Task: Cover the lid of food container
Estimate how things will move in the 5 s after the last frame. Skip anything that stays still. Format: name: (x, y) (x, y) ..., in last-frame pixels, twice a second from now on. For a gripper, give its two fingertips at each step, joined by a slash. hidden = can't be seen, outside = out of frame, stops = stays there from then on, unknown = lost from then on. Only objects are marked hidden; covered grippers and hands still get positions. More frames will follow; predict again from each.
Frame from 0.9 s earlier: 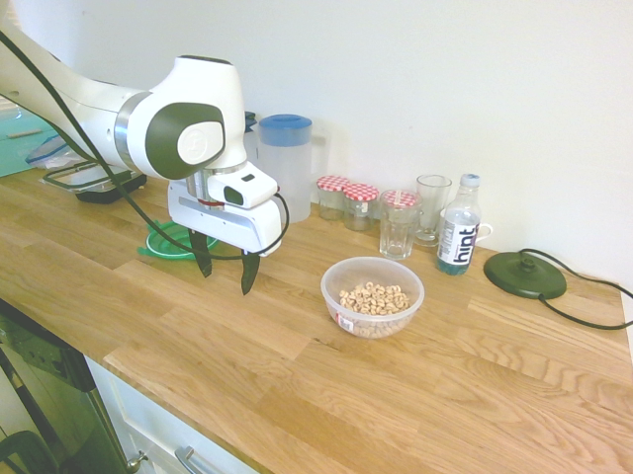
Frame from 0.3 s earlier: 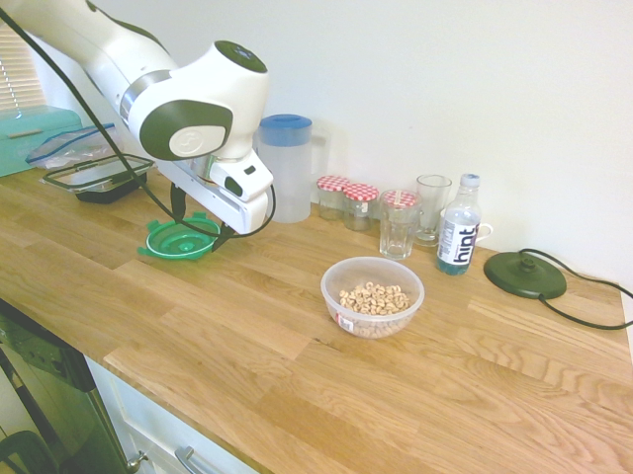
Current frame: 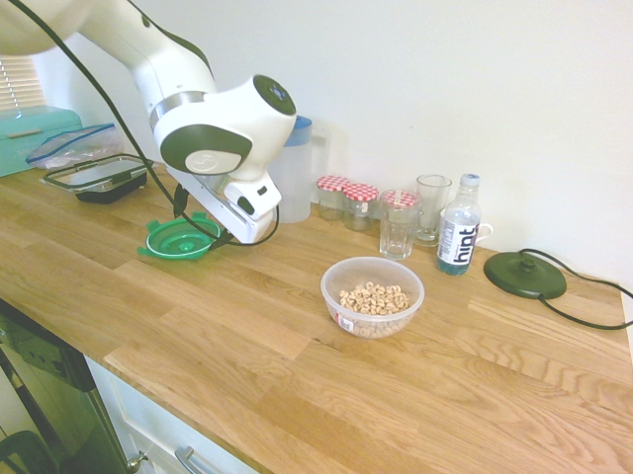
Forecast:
green lid with white handle: (182, 240) (182, 240) (182, 240) (181, 239) (178, 235) (176, 224) (197, 206) (217, 188) (273, 171) (373, 178) (414, 207)
gripper: (212, 247)/(183, 217) (216, 256)/(192, 226) (215, 251)/(194, 220) (208, 251)/(191, 223) (204, 247)/(194, 232) (202, 242)/(200, 239) (211, 227)/(209, 226) (234, 176)/(232, 175) (311, 136)/(309, 136) (401, 122)/(398, 124) (422, 144)/(421, 147)

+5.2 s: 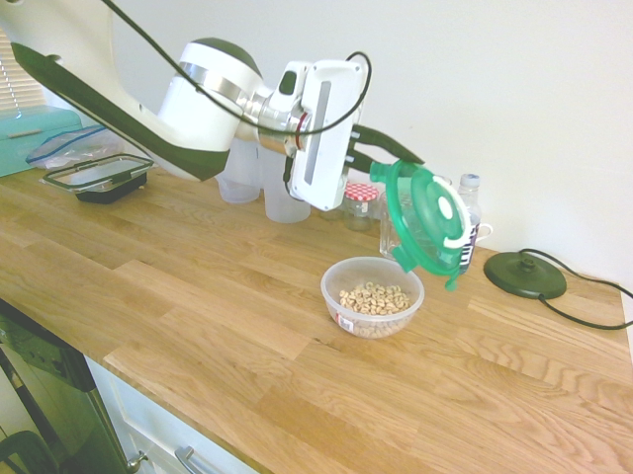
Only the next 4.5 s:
green lid with white handle: (425, 219) (417, 229) (408, 240) (401, 249) (398, 257) (392, 261) (384, 265) (376, 269) (368, 274) (364, 276)
gripper: (413, 162)/(412, 165) (383, 194)/(382, 197) (384, 190)/(384, 193) (384, 202)/(383, 204) (381, 211)/(380, 213) (374, 212)/(374, 215) (367, 210)/(367, 213) (359, 214)/(358, 217) (344, 228)/(340, 239) (330, 238)/(310, 256)

